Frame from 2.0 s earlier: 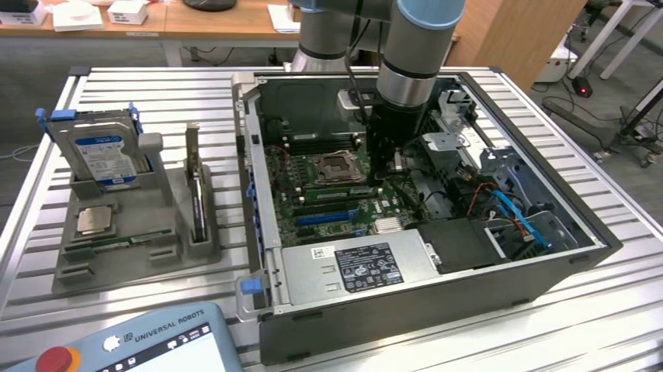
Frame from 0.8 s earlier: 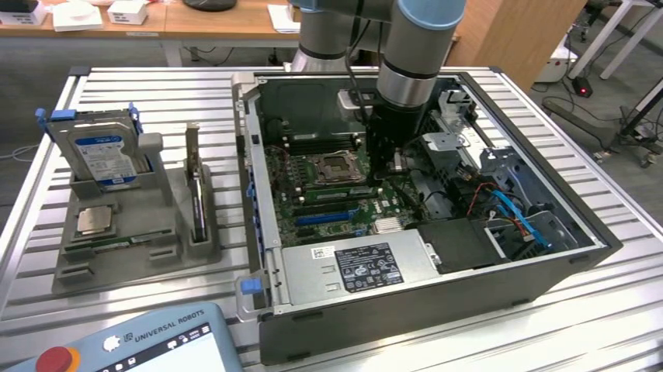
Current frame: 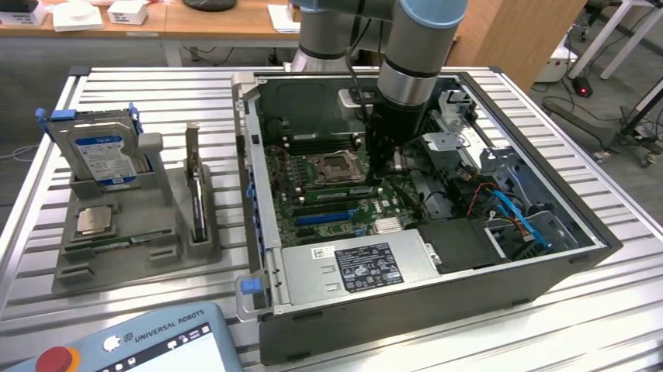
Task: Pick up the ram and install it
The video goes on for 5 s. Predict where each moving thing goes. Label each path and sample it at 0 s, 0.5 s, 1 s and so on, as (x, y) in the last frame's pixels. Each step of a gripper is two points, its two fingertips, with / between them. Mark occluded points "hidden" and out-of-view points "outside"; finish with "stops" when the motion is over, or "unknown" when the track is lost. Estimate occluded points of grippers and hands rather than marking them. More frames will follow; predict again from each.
gripper: (372, 184)/(372, 184) (372, 183)/(372, 183) (373, 182)/(373, 182) (372, 180)/(372, 180) (371, 180)/(371, 180) (368, 179)/(368, 179) (364, 179)/(364, 179) (360, 179)/(360, 180) (355, 180)/(355, 180) (351, 180)/(351, 181) (347, 181)/(347, 181)

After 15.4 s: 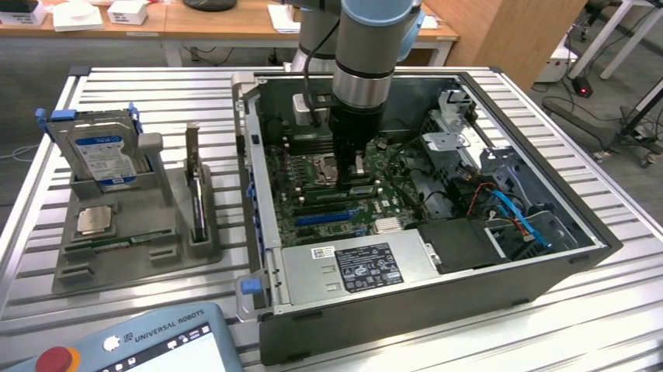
gripper: (342, 189)/(342, 189) (342, 189)/(342, 189) (341, 187)/(341, 187) (341, 187)/(341, 187) (338, 187)/(338, 187) (334, 187)/(334, 187) (330, 188)/(330, 188) (327, 188)/(327, 188) (324, 188)/(324, 188) stops

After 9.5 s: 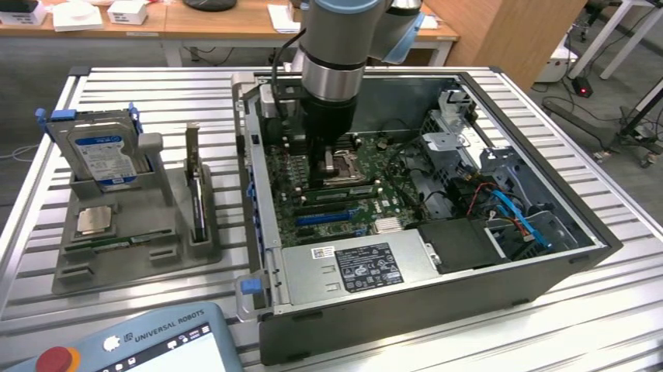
gripper: (314, 185)/(314, 185) (316, 184)/(316, 184) (318, 183)/(318, 183) (320, 181)/(320, 181) (322, 175)/(322, 175) (324, 174)/(324, 174) (329, 172)/(329, 172) (335, 170)/(335, 170) (339, 168)/(339, 168) (342, 165)/(342, 165) (344, 162)/(344, 162)

